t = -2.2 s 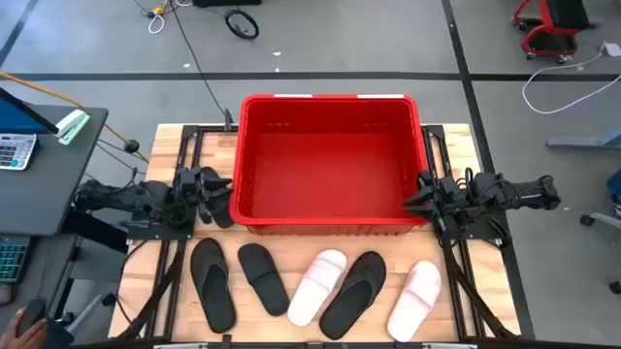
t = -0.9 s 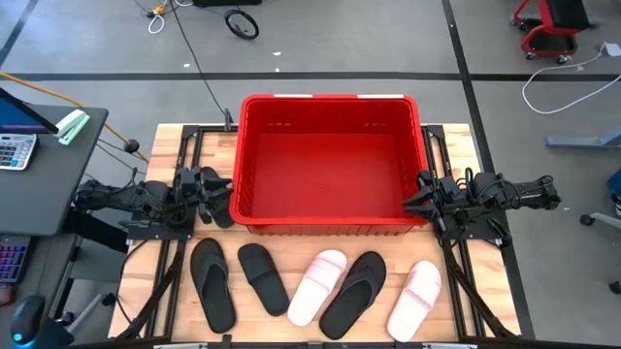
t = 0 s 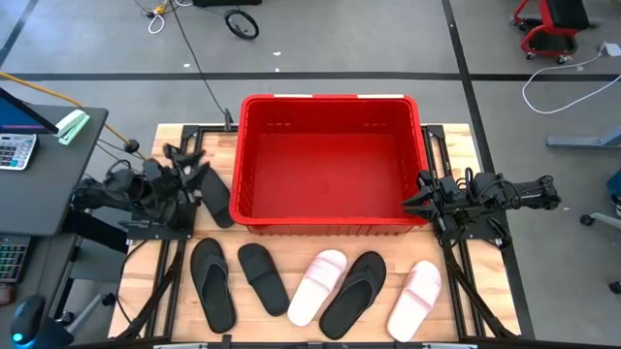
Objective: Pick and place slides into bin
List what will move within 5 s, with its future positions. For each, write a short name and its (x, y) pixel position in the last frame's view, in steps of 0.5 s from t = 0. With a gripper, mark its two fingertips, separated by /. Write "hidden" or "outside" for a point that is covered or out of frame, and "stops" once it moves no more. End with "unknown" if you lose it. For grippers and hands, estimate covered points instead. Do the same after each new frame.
black slide sandal: (216, 197) (216, 197) (216, 197) (216, 197) (216, 197) (217, 197) (217, 198) (220, 207) (207, 196) (200, 148) (230, 113)
left gripper: (205, 150)/(210, 163) (212, 142)/(206, 178) (221, 168)/(206, 189) (222, 183)/(202, 196) (224, 188)/(203, 198) (225, 191)/(206, 200) (226, 193)/(209, 201) (225, 199)/(216, 204) (214, 191)/(206, 195) (201, 149)/(194, 153) (228, 115)/(223, 121)
right gripper: (403, 203)/(404, 209) (402, 198)/(403, 205) (404, 192)/(405, 197) (416, 177)/(417, 182) (377, 183)/(378, 190) (357, 186)/(358, 196) (344, 187)/(345, 201) stops

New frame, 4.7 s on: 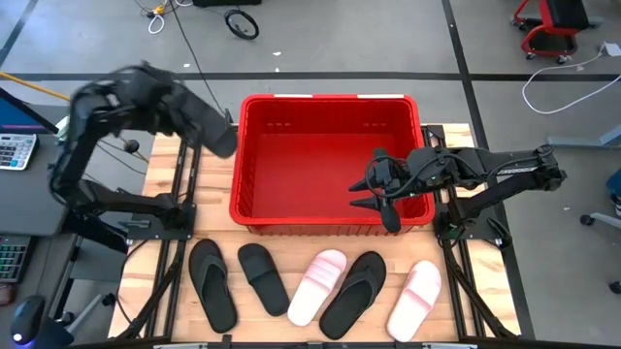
black slide sandal: (200, 120) (249, 109) (307, 119) (307, 142) (297, 137) (294, 140) (290, 141) stops
left gripper: (198, 124)/(191, 129) (248, 109)/(244, 115) (309, 120)/(305, 127) (316, 144)/(312, 150) (307, 138)/(304, 143) (302, 139)/(299, 144) (298, 138)/(296, 143) (297, 136)/(294, 146) (300, 130)/(294, 147) (317, 95)/(309, 113) (290, 134)/(278, 157)

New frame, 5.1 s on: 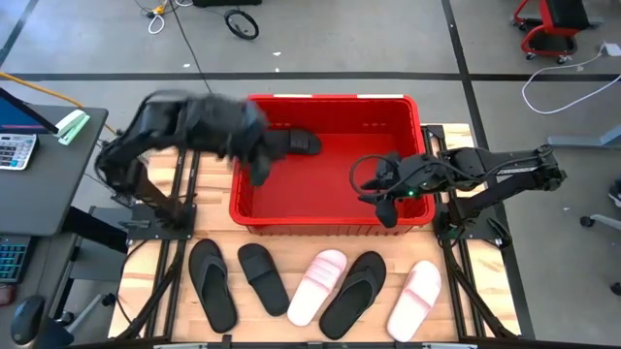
black slide sandal: (263, 279) (263, 279) (263, 279) (263, 279) (263, 279) (266, 285) (292, 309) (296, 242) (304, 219) stops
left gripper: (282, 145)/(269, 171) (280, 195)/(262, 215) (278, 244)/(256, 259) (275, 272)/(251, 285) (268, 274)/(256, 281) (267, 277)/(260, 281) (290, 290)/(287, 296) (288, 225)/(289, 231) (297, 198)/(298, 204) (304, 195)/(305, 200) (306, 190)/(306, 198)
right gripper: (359, 186)/(357, 198) (360, 183)/(357, 195) (361, 179)/(358, 192) (360, 179)/(357, 191) (360, 179)/(357, 191) (360, 179)/(357, 191) (351, 183)/(352, 196) (350, 182)/(354, 198) (347, 178)/(350, 199) (338, 176)/(341, 195) (337, 182)/(338, 190)

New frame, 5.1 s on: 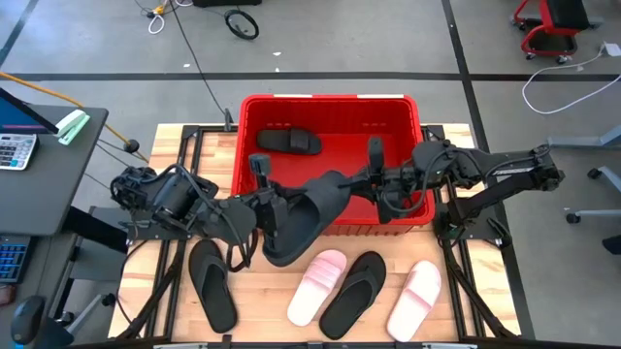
black slide sandal: (307, 218) (309, 197) (314, 155) (297, 158) (291, 162) (291, 164) stops
left gripper: (306, 189)/(306, 198) (306, 173)/(310, 198) (296, 157)/(303, 174) (294, 155)/(302, 170) (295, 154)/(302, 168) (295, 153)/(302, 168) (294, 154)/(302, 169) (297, 167)/(305, 181) (311, 219)/(317, 233) (308, 247)/(321, 266) (305, 275)/(324, 298)
right gripper: (337, 184)/(338, 189) (342, 174)/(343, 180) (342, 155)/(343, 161) (312, 158)/(314, 164) (304, 162)/(306, 167) (302, 160)/(304, 170) (304, 158)/(307, 174) (328, 155)/(330, 174) (375, 154)/(375, 171) (389, 164)/(388, 178) (402, 174)/(401, 186)

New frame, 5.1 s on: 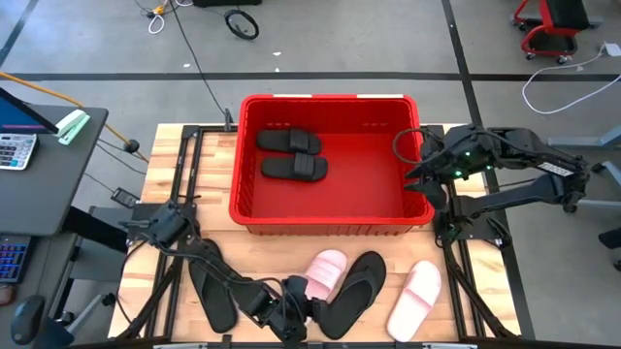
pink slide sandal: (317, 287) (317, 287) (317, 287) (319, 283) (323, 273) (330, 278) (338, 286) (338, 242) (345, 164) (351, 133) (353, 132)
black flip-flop: (354, 295) (354, 295) (354, 295) (354, 295) (354, 295) (355, 296) (360, 304) stops
left gripper: (305, 281)/(325, 304) (304, 282)/(325, 300) (304, 282)/(326, 296) (308, 279)/(324, 289) (318, 270)/(326, 276) (327, 273)/(334, 278) (336, 283)/(342, 288) (337, 245)/(343, 252) (345, 163)/(349, 170) (346, 129)/(350, 135) (347, 128)/(351, 134)
right gripper: (405, 175)/(404, 187) (404, 175)/(403, 188) (404, 175)/(403, 188) (404, 175)/(403, 188) (404, 175)/(403, 188) (404, 175)/(403, 188) (404, 175)/(403, 188) (403, 175)/(403, 187) (403, 171)/(402, 181) (402, 167)/(401, 180) (396, 162)/(395, 175)

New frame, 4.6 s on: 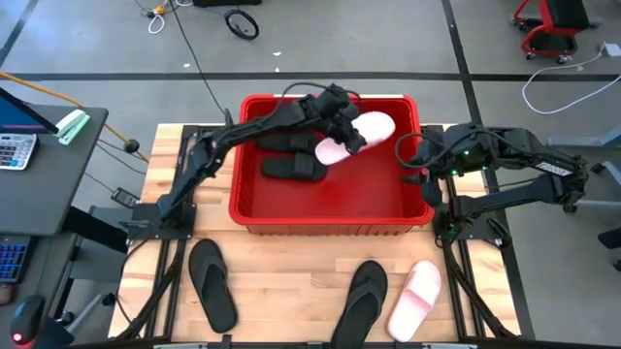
pink slide sandal: (355, 138) (353, 130) (352, 139) (355, 138) (360, 150) (361, 157) (361, 157) (362, 155) (363, 152) stops
left gripper: (349, 132)/(353, 138) (347, 127)/(350, 134) (347, 135)/(350, 141) (348, 134)/(352, 141) (351, 131)/(354, 148) (355, 129)/(358, 150) (356, 147)/(358, 165) (356, 148)/(356, 164) (360, 143)/(357, 159) (364, 144)/(360, 159) (375, 136)/(369, 150)
right gripper: (402, 166)/(401, 179) (394, 161)/(393, 174) (390, 157)/(389, 170) (386, 158)/(385, 170) (386, 159)/(385, 171) (384, 158)/(383, 171) (384, 158)/(383, 171) (385, 159)/(383, 171) (387, 167)/(387, 179) (397, 192)/(399, 203) (408, 214)/(415, 230)

